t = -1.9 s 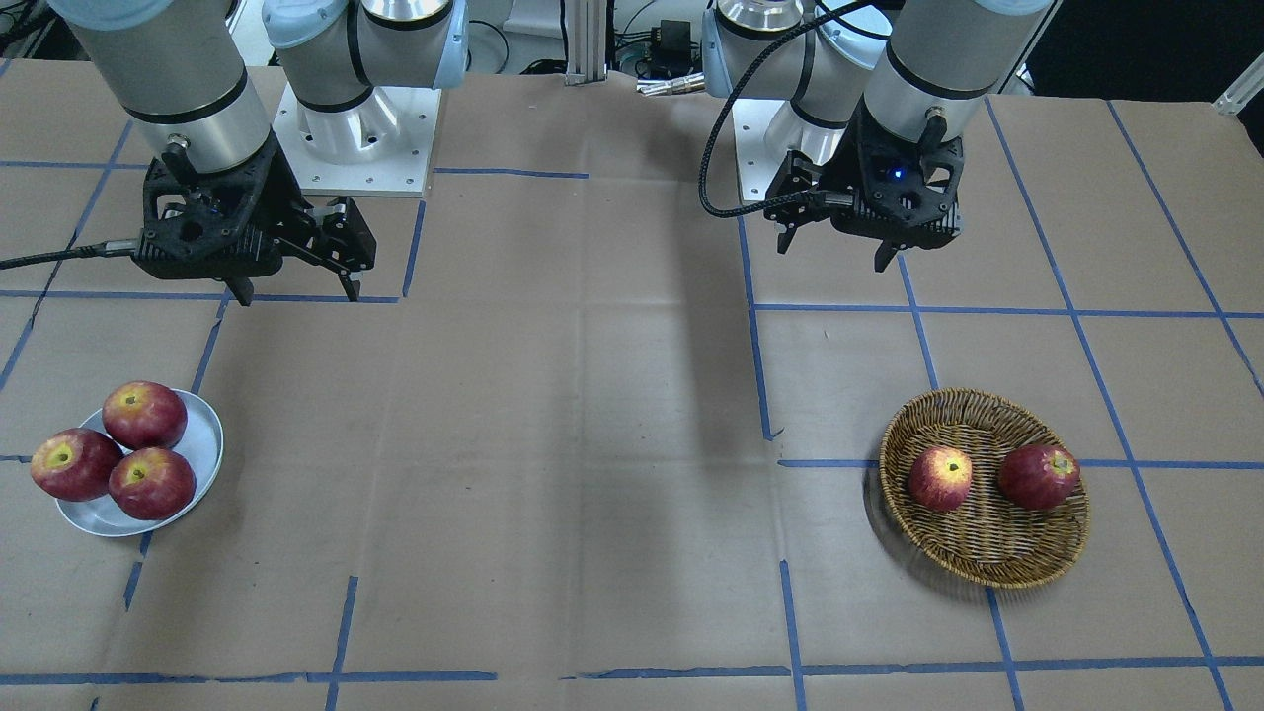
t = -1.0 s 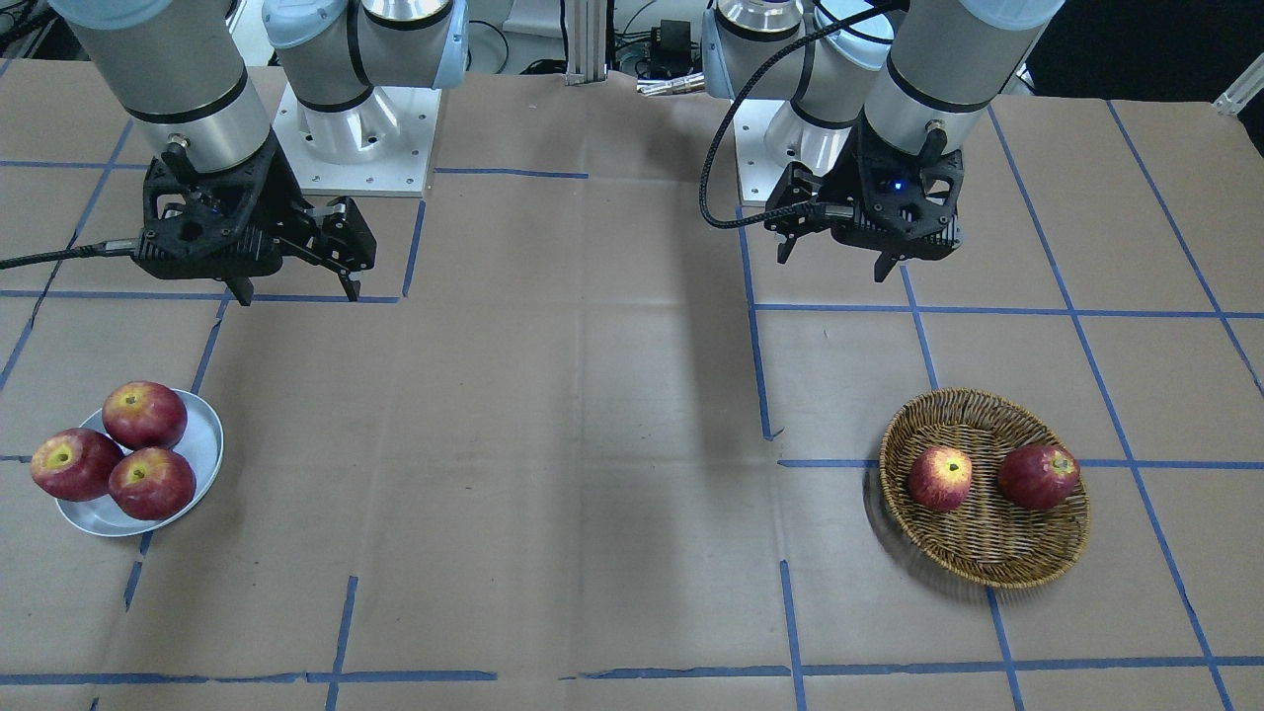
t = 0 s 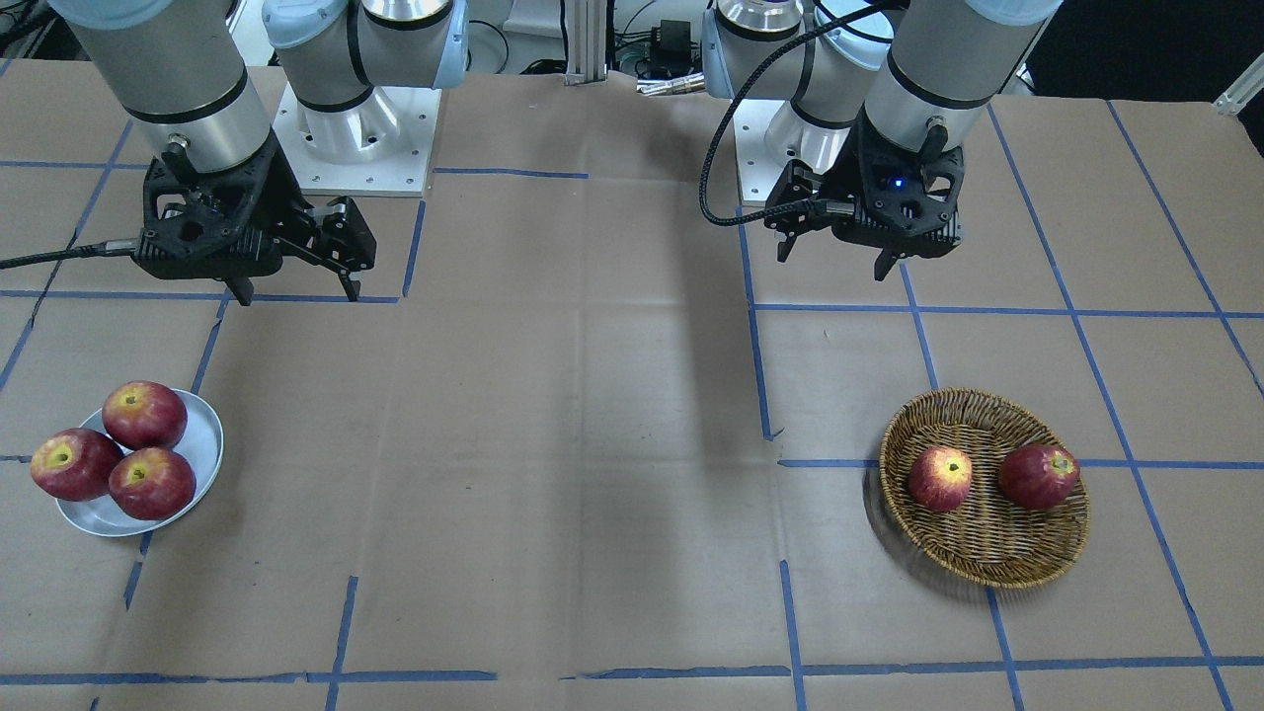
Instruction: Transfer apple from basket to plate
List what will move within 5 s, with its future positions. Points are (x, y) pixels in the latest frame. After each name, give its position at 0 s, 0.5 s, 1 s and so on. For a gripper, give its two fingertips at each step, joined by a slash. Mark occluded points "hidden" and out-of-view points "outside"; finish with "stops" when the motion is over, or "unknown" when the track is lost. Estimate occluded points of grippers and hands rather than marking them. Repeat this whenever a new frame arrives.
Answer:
red-yellow apple: (940, 478) (940, 478) (940, 478) (940, 478) (940, 478) (940, 478) (940, 478) (940, 478) (943, 479) (945, 480) (849, 448)
robot's left gripper: (872, 274)/(784, 257) (872, 274)/(784, 257) (871, 274)/(783, 256) (871, 275)/(783, 257) (870, 274)/(783, 257) (894, 309)/(809, 288) (968, 421)/(889, 400) (979, 473)/(905, 454) (973, 484)/(906, 467) (966, 485)/(913, 473) (911, 447)/(866, 443)

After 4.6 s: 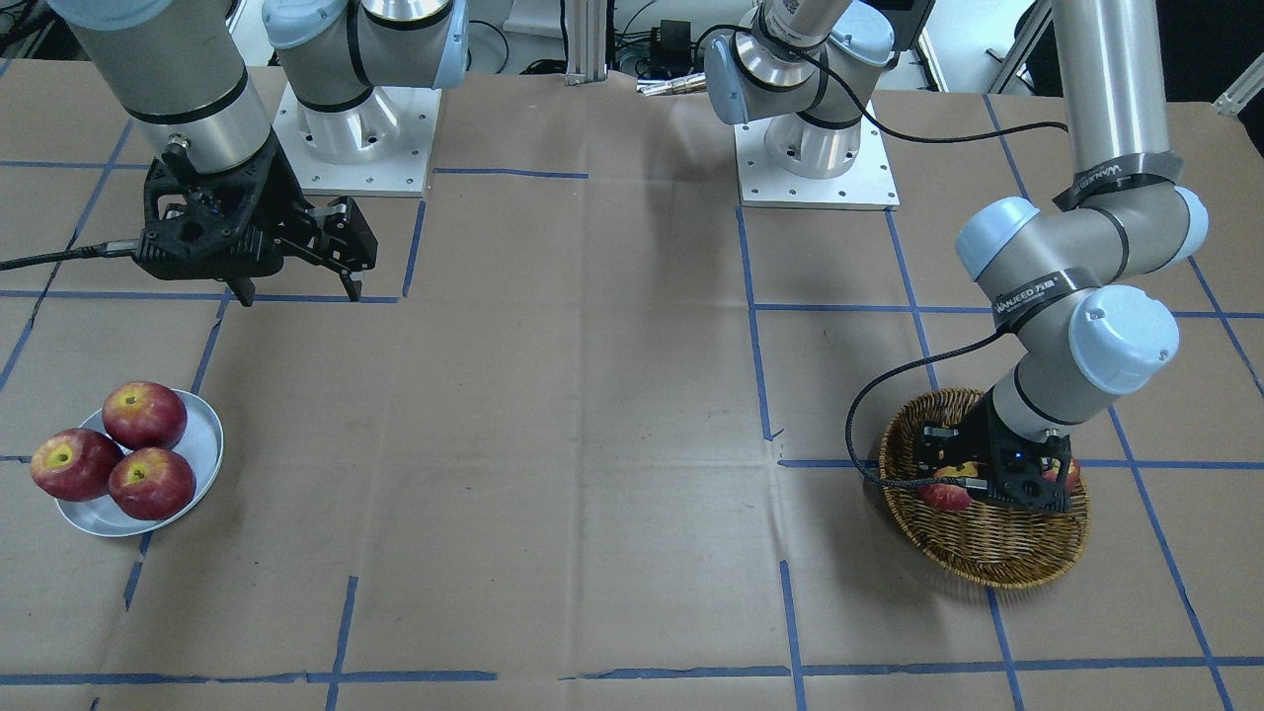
red-yellow apple: (946, 480) (809, 435) (681, 405) (582, 423) (568, 438) (573, 440) stops
robot's left gripper: (964, 481)/(918, 472) (865, 432)/(820, 428) (683, 390)/(637, 386) (589, 421)/(547, 414) (586, 437)/(543, 430) (599, 443)/(555, 437) (613, 442)/(545, 433) (714, 398)/(633, 388) (846, 274)/(756, 267) (800, 227)/(715, 204) (829, 219)/(747, 206)
robot's right gripper: (355, 296)/(257, 300) (355, 296)/(257, 300) (355, 296)/(257, 300) (355, 296)/(257, 300) (355, 296)/(258, 300) (355, 296)/(258, 300) (356, 296)/(259, 300) (359, 298)/(262, 302) (421, 334)/(326, 337) (555, 399)/(471, 401) (607, 448)/(532, 449)

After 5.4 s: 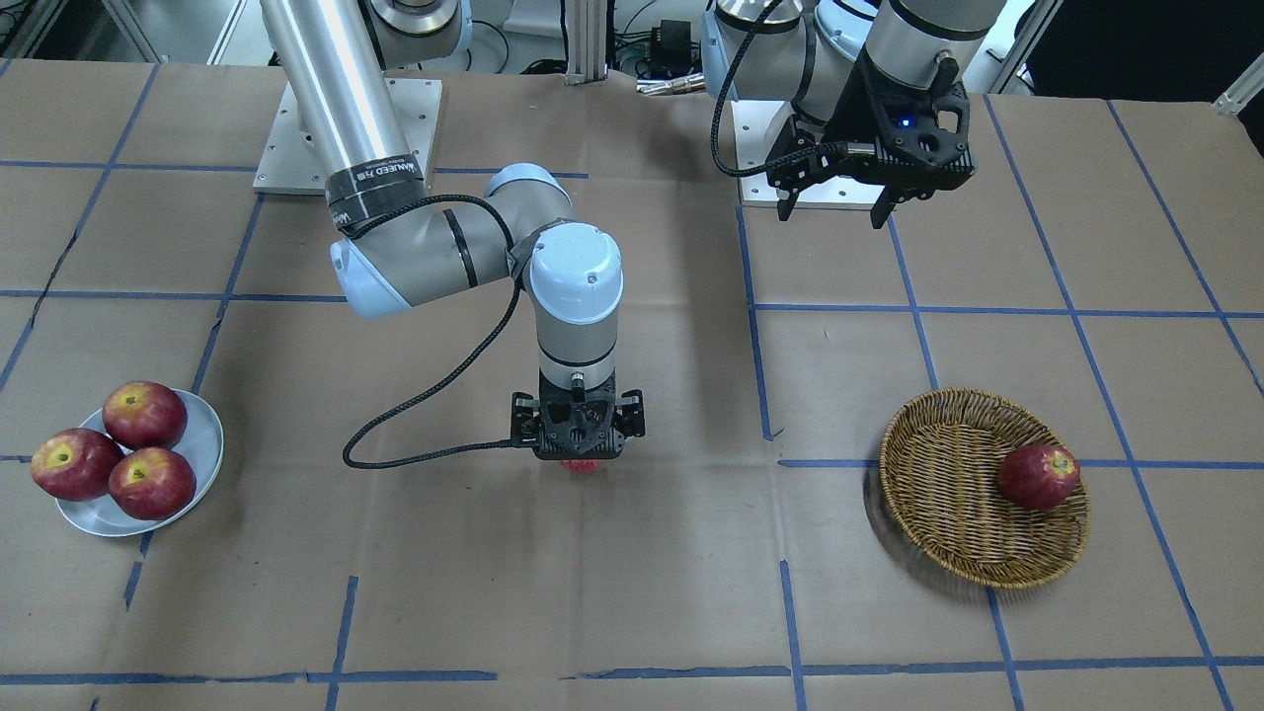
red-yellow apple: (581, 442) (575, 444) (479, 438) (307, 428) (136, 417) (79, 415) (84, 421) (87, 426) stops
robot's left gripper: (867, 224)/(782, 216) (911, 227)/(821, 225) (919, 227)/(829, 228) (917, 227)/(827, 228) (913, 232)/(824, 232) (907, 234)/(819, 233) (896, 235)/(809, 232) stops
robot's right gripper: (612, 448)/(541, 449) (599, 444)/(542, 445) (572, 450)/(530, 450) (390, 432)/(340, 430) (169, 419)/(116, 421) (105, 420)/(55, 426) (117, 422)/(70, 428) (119, 434)/(71, 440) (113, 423)/(20, 432) (137, 371)/(34, 378) (288, 300)/(189, 296)

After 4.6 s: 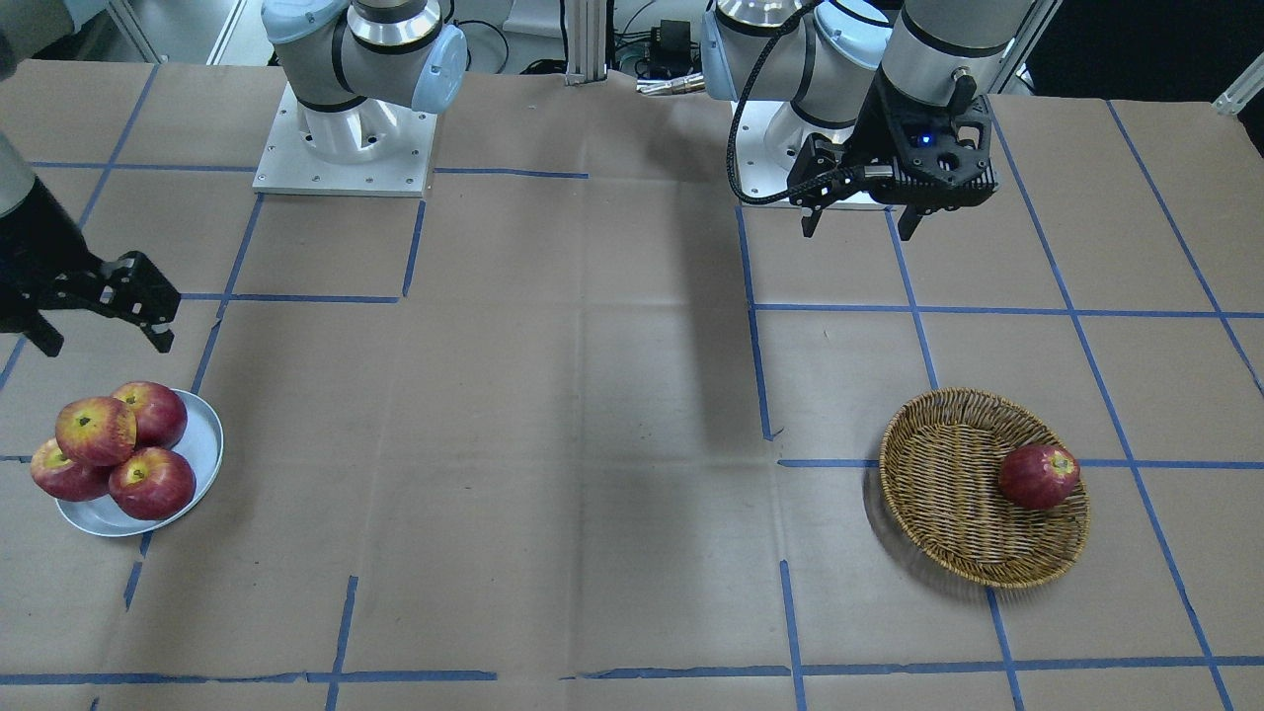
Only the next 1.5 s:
robot's right gripper: (169, 348)/(66, 351) (319, 290)/(220, 286) (334, 285)/(234, 281) (333, 285)/(234, 281)

